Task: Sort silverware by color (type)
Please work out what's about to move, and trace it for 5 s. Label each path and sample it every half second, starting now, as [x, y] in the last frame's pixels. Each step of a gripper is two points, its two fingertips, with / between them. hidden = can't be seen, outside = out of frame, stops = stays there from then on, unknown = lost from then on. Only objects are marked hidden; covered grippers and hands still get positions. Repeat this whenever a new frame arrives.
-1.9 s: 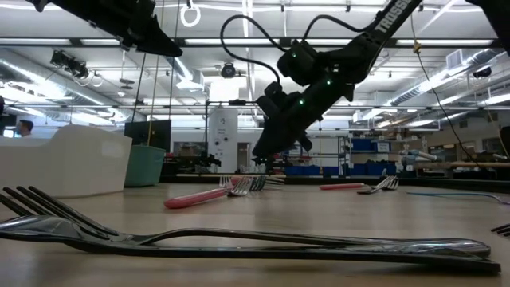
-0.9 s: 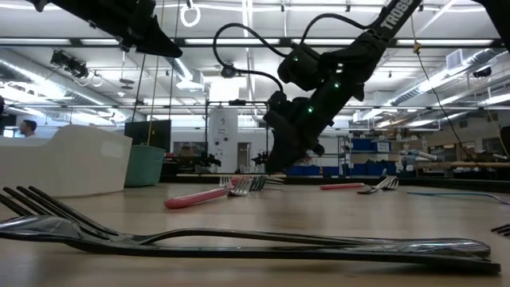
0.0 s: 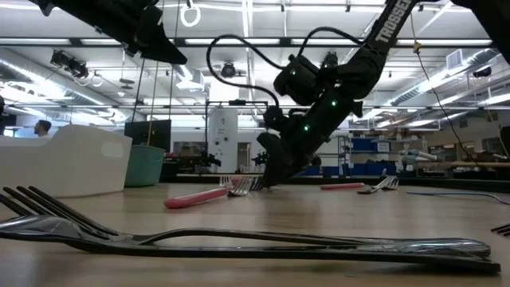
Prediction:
pink-handled fork: [257, 183] [257, 183] [258, 153] [252, 75] hidden hidden hidden hidden hidden hidden hidden
robot's left gripper: [184, 61]/[187, 60] [185, 61]/[187, 60] [185, 61]/[187, 60] [191, 64]/[193, 62] [223, 24]/[223, 17] outside outside outside outside outside outside
robot's right gripper: [262, 183]/[267, 183] [264, 186]/[265, 186] [263, 162]/[263, 162] [262, 79]/[262, 79] outside outside outside outside outside stops

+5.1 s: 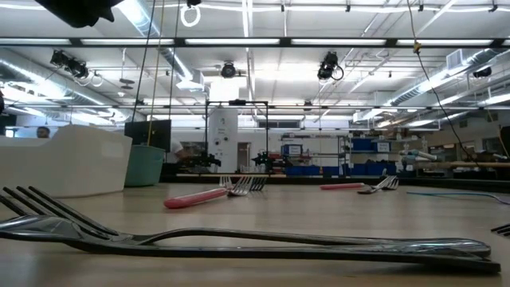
pink-handled fork: hidden hidden hidden hidden [194, 33] [151, 79] [134, 99] [131, 101] [121, 134] hidden hidden
robot's left gripper: outside outside outside outside [202, 20]/[202, 18] [160, 81]/[161, 80] [147, 92]/[149, 92] [144, 96]/[145, 96] [136, 100]/[139, 101] [133, 100]/[137, 101] [153, 96]/[156, 94]
robot's right gripper: outside outside outside outside [272, 11]/[274, 13] [274, 36]/[277, 37] [289, 85]/[292, 83] [286, 81]/[289, 80] stops

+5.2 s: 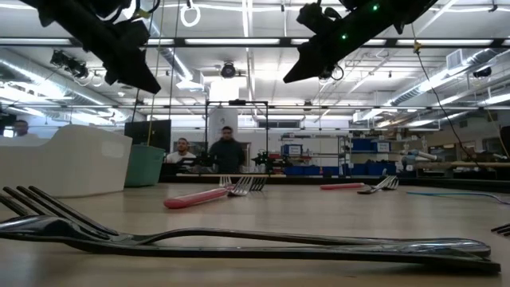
silver metal fork: [243, 231] [243, 231] [243, 231] [243, 231] [243, 231] [243, 231] [243, 231] [243, 231] [243, 231] [248, 230] [268, 225]
robot's left gripper: [159, 91]/[161, 88] [181, 79]/[182, 76] [196, 85]/[195, 81] [225, 80]/[221, 69] [219, 45]/[210, 27] [210, 51]/[195, 26] [263, 58]/[249, 26] [265, 137]/[252, 110] [256, 210]/[246, 212] [239, 240]/[232, 253] [238, 248]/[238, 262]
robot's right gripper: [285, 80]/[287, 79] [281, 72]/[283, 71] [273, 62]/[274, 64] [279, 63]/[281, 65] [287, 56]/[288, 61] [312, 44]/[312, 52] [348, 43]/[348, 53] [381, 7]/[379, 22] outside/[385, 11] stops

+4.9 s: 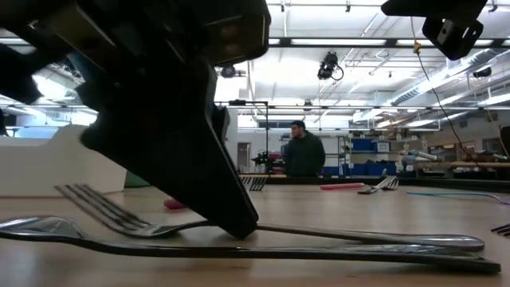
silver metal fork: [269, 226] [265, 219] [262, 212] hidden hidden hidden hidden hidden hidden hidden hidden
robot's left gripper: [239, 251]/[238, 266] [235, 240]/[237, 252] [235, 247]/[234, 249] [232, 193]/[231, 194] [200, 116]/[198, 115] outside outside outside outside outside outside

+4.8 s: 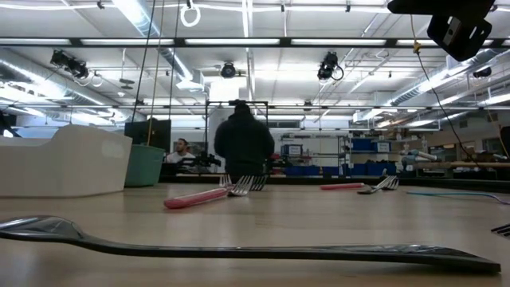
pink-handled fork: [210, 195] [210, 195] [210, 195] [210, 195] [210, 195] [210, 195] [210, 195] [210, 195] [204, 195] [203, 195] [198, 194]
robot's left gripper: outside outside outside [94, 5]/outside [193, 68]/[199, 62] [231, 136]/[241, 136] [237, 158]/[247, 158] [232, 159]/[243, 160] [226, 185]/[236, 187] [231, 187]/[242, 188] [212, 190]/[222, 193]
robot's right gripper: outside/[391, 8] outside/[391, 9] [355, 22]/[354, 33] [319, 56]/[321, 61] [303, 84]/[306, 86] [305, 101]/[307, 102] stops

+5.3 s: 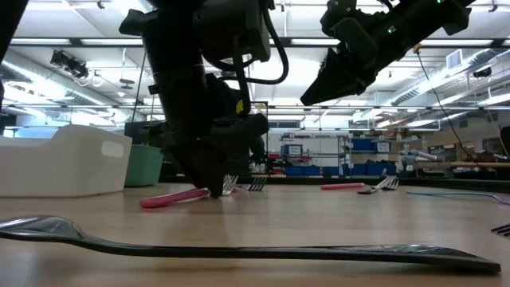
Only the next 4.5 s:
pink-handled fork: [190, 194] [194, 192] [173, 167] [165, 105] [133, 81] [120, 92] [106, 106] [99, 127] [96, 141] hidden
robot's left gripper: [207, 194]/[218, 196] [210, 208]/[212, 209] [212, 165]/[212, 165] [195, 106]/[196, 106] [155, 86]/[155, 86] [136, 102]/[136, 102] [129, 112]/[129, 112] [113, 144]/[113, 144] [120, 144]/[120, 145] [111, 135]/[112, 137]

